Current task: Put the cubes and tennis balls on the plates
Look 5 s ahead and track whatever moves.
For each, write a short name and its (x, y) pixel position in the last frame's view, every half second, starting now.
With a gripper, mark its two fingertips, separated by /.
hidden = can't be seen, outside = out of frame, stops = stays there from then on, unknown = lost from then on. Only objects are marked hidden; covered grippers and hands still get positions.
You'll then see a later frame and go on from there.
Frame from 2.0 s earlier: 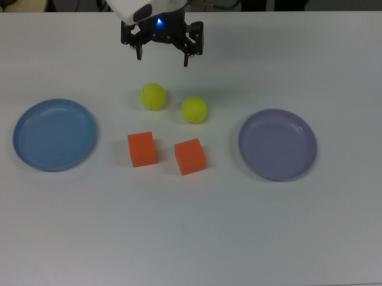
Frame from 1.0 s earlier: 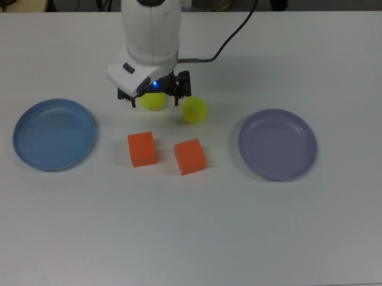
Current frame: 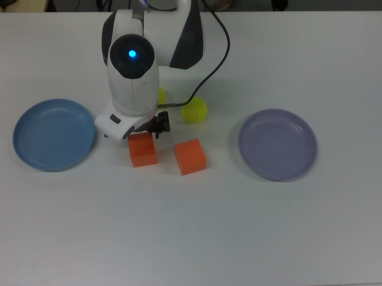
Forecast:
orange cube: (143, 149) (131, 146) (92, 124) (52, 117) (60, 117) stops
orange cube: (190, 157) (190, 157) (190, 157) (190, 157) (190, 157) (190, 157) (190, 157) (186, 157) (150, 157) (85, 130) (56, 108)
gripper: (123, 139)/(157, 136) (128, 149)/(151, 147) (75, 116)/(100, 116) (41, 110)/(65, 112) (28, 106)/(66, 109) (150, 124)/(187, 116) (172, 144)/(207, 139) (177, 152)/(206, 149) (135, 151)/(160, 153) (67, 122)/(91, 125) (43, 97)/(67, 100)

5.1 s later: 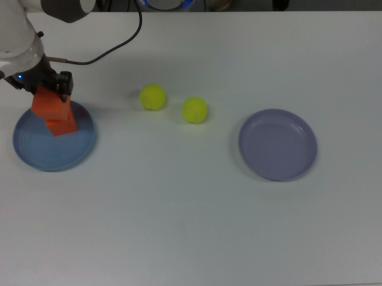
yellow tennis ball: (153, 97) (153, 97) (153, 97) (152, 96) (151, 93) (150, 88) (144, 80) hidden hidden (178, 82) (258, 123)
yellow tennis ball: (195, 110) (195, 110) (195, 110) (195, 111) (204, 118) (219, 130) (222, 133) stops
gripper: (43, 96)/(67, 99) (27, 88)/(63, 93) (47, 56)/(88, 54) (151, 93)/(186, 89) (161, 105)/(193, 102) (160, 102)/(192, 98) (137, 81)/(169, 79) (118, 72)/(149, 71) (108, 58)/(128, 57) (157, 80)/(180, 77) (255, 139)/(277, 133)

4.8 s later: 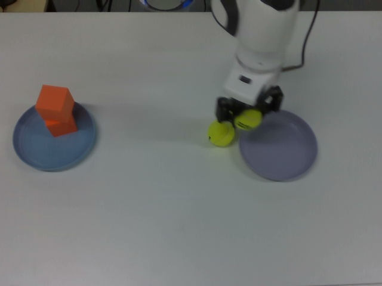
yellow tennis ball: (248, 117) (275, 135) (267, 143) (257, 146) (254, 145) (254, 145) (254, 145) (254, 145) (254, 145) (253, 147) (253, 148)
yellow tennis ball: (221, 133) (221, 133) (221, 133) (221, 133) (221, 134) (221, 134) (214, 139) (239, 124) (287, 119) (282, 132) (279, 139)
gripper: (229, 123)/(252, 118) (263, 146)/(283, 139) (259, 147)/(291, 139) (223, 128)/(256, 124) (203, 125)/(233, 122) (206, 134)/(235, 125) (203, 147)/(223, 138) (226, 133)/(247, 123) (276, 128)/(293, 118) (274, 128)/(301, 114) (237, 51)/(278, 48)

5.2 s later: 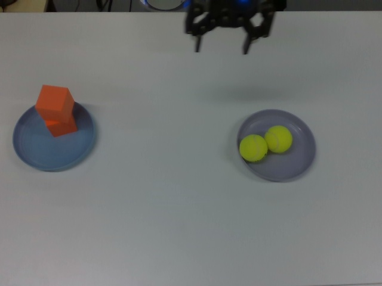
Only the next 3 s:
gripper: (198, 49)/(242, 51) (143, 50)/(185, 57) (141, 47)/(183, 55) (145, 46)/(189, 51) (140, 45)/(184, 50) (139, 45)/(183, 50) (137, 45)/(180, 51)

